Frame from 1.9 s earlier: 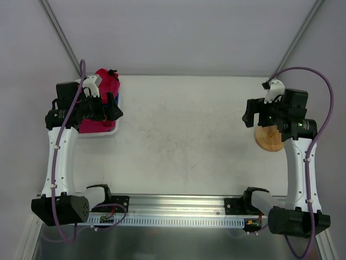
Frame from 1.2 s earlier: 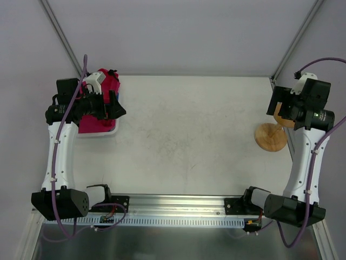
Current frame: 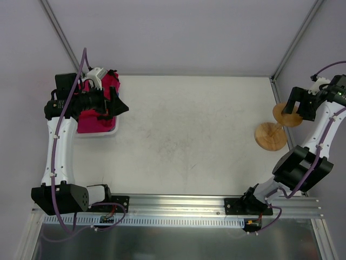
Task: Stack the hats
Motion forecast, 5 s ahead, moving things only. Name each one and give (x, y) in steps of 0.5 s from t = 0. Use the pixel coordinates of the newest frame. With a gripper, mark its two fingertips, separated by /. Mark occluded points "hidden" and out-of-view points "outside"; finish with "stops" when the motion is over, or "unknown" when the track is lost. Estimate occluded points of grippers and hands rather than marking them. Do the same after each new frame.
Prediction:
wooden hat stand: (278, 127) (269, 123) (236, 114) (212, 109) (194, 108) (181, 109) stops
robot's left gripper: (114, 103)/(129, 107) (114, 104)/(129, 108) (115, 108)/(129, 112) (115, 108)/(129, 112) (116, 109)/(130, 112) (116, 109)/(130, 112) (111, 102)/(125, 103) (73, 91)/(86, 85) (81, 107)/(89, 99) (86, 110)/(92, 102) (85, 103)/(89, 97)
robot's right gripper: (283, 112)/(303, 118) (275, 109)/(294, 113) (244, 102)/(261, 103) (203, 100)/(217, 99) (187, 100)/(201, 99) (179, 104)/(193, 102) (203, 97)/(218, 96) (215, 107)/(229, 105) (213, 108)/(227, 107) (213, 107)/(227, 106) (212, 104)/(226, 104)

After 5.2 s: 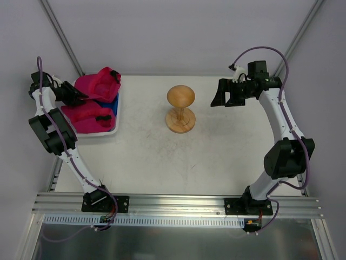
pink cap: (99, 86) (98, 86) (124, 51) (160, 65) (171, 80) (179, 95) (183, 100) (180, 108) stops
robot's left gripper: (85, 101)/(87, 96) (85, 95)/(85, 94) (103, 60)/(104, 60) (137, 64)/(138, 64) (153, 77)/(154, 78) (159, 95)/(160, 96) (163, 111)/(163, 112) (160, 115)/(162, 127) (133, 112)/(142, 123) (73, 96)/(86, 96) (61, 114)/(72, 108)
robot's right gripper: (212, 105)/(225, 105) (209, 108)/(222, 107) (226, 103)/(241, 101) (228, 105)/(243, 103) (229, 106)/(244, 104) (231, 111)/(247, 110) (231, 112)/(247, 111) (231, 113)/(246, 111) (230, 114)/(245, 113) (228, 115)/(243, 114) (225, 120)/(239, 120)

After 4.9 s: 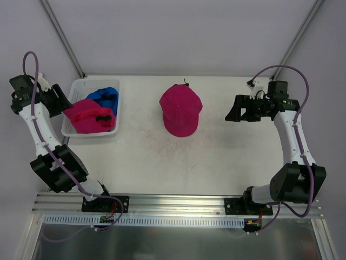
pink cap: (90, 116) (90, 116) (88, 115) (105, 96) (129, 84) (153, 95) (166, 74) (175, 52) (177, 50) (178, 60) (181, 71)
robot's left gripper: (61, 112)/(72, 106) (64, 123)/(73, 115) (70, 117)/(72, 115) (88, 86)/(89, 86) (125, 76)/(126, 77) (142, 85)/(143, 86) (135, 75)/(149, 95) (130, 69)/(146, 77) (148, 77)/(151, 63) (161, 73)/(162, 68) (165, 80)/(165, 80)
robot's right gripper: (226, 118)/(240, 118) (226, 121)/(240, 122) (227, 124)/(241, 126) (231, 112)/(244, 112) (215, 85)/(226, 77) (176, 89)/(185, 76) (179, 74)/(179, 74) (196, 46)/(197, 46) (192, 58)/(192, 57) (188, 67)/(188, 67) (190, 84)/(191, 84)

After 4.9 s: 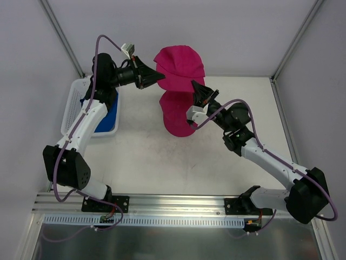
pink cap: (181, 68) (182, 81) (183, 93) (184, 103) (184, 109) (183, 110) (177, 110) (177, 109) (179, 110) stops
robot's left gripper: (165, 76)/(165, 76) (167, 92)/(168, 92) (167, 105)/(167, 105) (167, 118)/(168, 118) (166, 124)/(167, 124) (166, 126)/(166, 126) (164, 122)/(164, 122) (161, 121)/(161, 121) (155, 117)/(158, 118) (153, 95)/(155, 96) (160, 100)/(163, 100)
robot's right gripper: (190, 82)/(190, 82) (191, 95)/(192, 95) (190, 105)/(190, 105) (191, 117)/(191, 117) (189, 125)/(189, 124) (193, 136)/(194, 122) (216, 116)/(230, 101) (211, 121)/(226, 108) (210, 116)/(225, 103) (200, 98)/(215, 90) (197, 94)/(210, 88)

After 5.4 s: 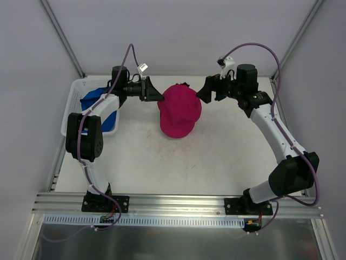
blue cap: (99, 110) (99, 110) (99, 110) (99, 110) (99, 110) (99, 110) (99, 110) (100, 110) (97, 89) (121, 63) (132, 70)
robot's left gripper: (163, 98)/(165, 97) (165, 96)/(165, 96) (161, 100)/(161, 100) (158, 100)/(161, 98) (126, 84)/(131, 81) (88, 108)/(96, 105) (76, 111)/(86, 108) (82, 110)/(89, 108) (85, 94)/(85, 94) (99, 62)/(100, 62) (111, 71)/(111, 71)
robot's right gripper: (197, 94)/(210, 89) (199, 95)/(213, 90) (201, 98)/(215, 93) (203, 99)/(216, 94) (206, 100)/(221, 95) (211, 104)/(226, 97) (210, 107)/(226, 101) (211, 108)/(226, 101) (211, 98)/(227, 91) (168, 81)/(184, 65) (140, 117)/(145, 93)

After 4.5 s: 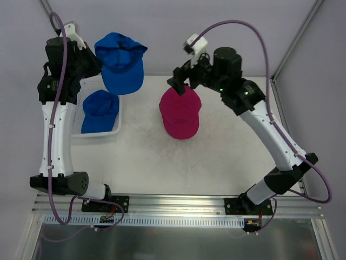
blue cap: (121, 63) (132, 70) (140, 74) (153, 74) (165, 60) (164, 55) (162, 55) (164, 54) (162, 55) (162, 49) (167, 56)
robot's left gripper: (99, 62)/(100, 62) (111, 71)/(111, 71) (119, 79)/(119, 78) (116, 87)/(123, 77) (102, 82)/(119, 73) (150, 93)/(154, 84) (163, 74)/(165, 61) (166, 77)/(167, 64) (168, 82)/(170, 70) (167, 71)/(168, 57) (159, 68)/(159, 67)
robot's right gripper: (168, 81)/(184, 65) (140, 117)/(145, 93) (131, 104)/(132, 84) (141, 87)/(141, 87) (188, 43)/(188, 43) (180, 50)/(180, 50) (174, 41)/(174, 41) (176, 43)/(176, 43) (177, 42)/(177, 42) (175, 38)/(175, 38) (188, 51)/(188, 51)

